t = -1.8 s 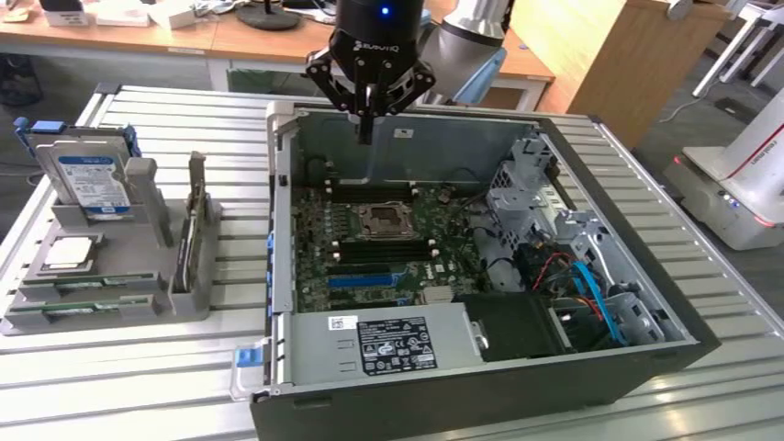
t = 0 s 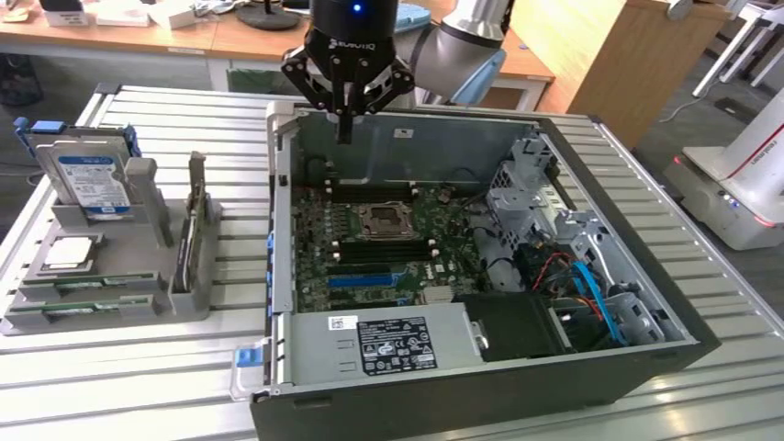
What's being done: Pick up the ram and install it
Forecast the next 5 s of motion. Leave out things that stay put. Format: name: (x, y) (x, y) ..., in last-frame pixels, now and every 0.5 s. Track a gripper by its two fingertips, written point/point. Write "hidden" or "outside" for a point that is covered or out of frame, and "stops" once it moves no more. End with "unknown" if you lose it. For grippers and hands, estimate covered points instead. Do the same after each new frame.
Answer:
black two-finger gripper: (341, 143)/(348, 143) (332, 143)/(339, 143) (321, 142)/(329, 142) (309, 142)/(317, 142) (297, 142)/(305, 142) (283, 142)/(291, 142) (269, 141)/(277, 141) (255, 141)/(263, 141) (241, 141)/(248, 141) (226, 140)/(233, 140) (211, 139)/(218, 139)

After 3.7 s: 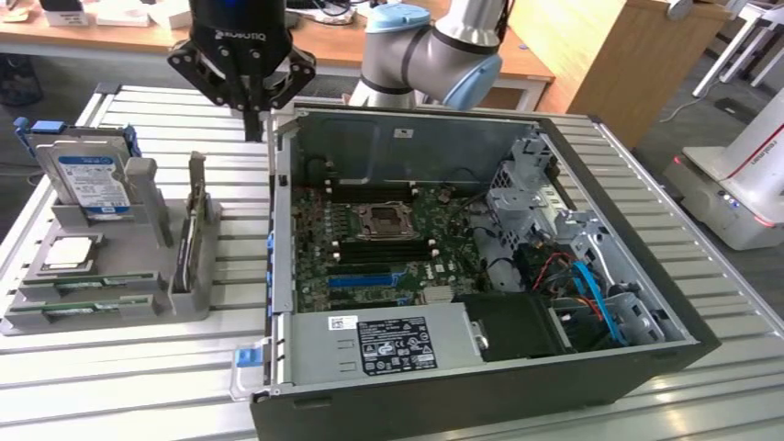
black two-finger gripper: (250, 141)/(257, 141) (235, 140)/(242, 140) (220, 140)/(227, 140) (205, 139)/(213, 139) (191, 138)/(198, 138) (175, 138)/(183, 138) (159, 138)/(167, 138) (144, 138)/(151, 138) (127, 138)/(135, 138) (111, 138)/(119, 138) (94, 137)/(102, 137)

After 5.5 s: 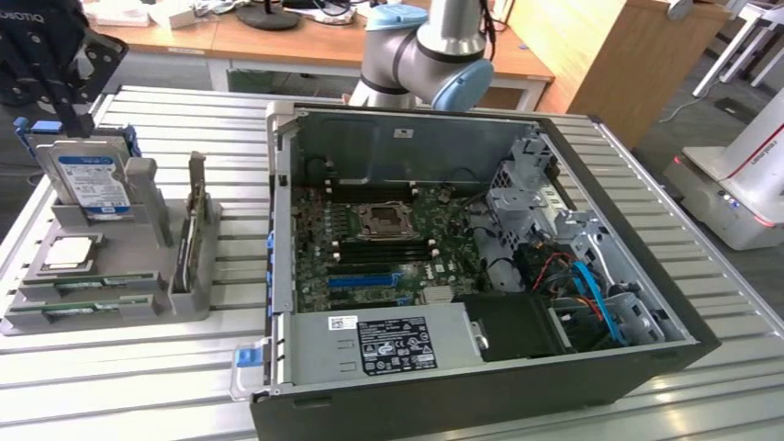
black two-finger gripper: (76, 136)/(85, 136) (59, 136)/(68, 136) (51, 136)/(59, 136) (48, 136)/(56, 136) (46, 139)/(55, 139) (44, 141)/(53, 141) (43, 144)/(51, 144) (41, 146)/(49, 146) (37, 150)/(46, 150) (34, 154)/(42, 154) (32, 156)/(40, 156)

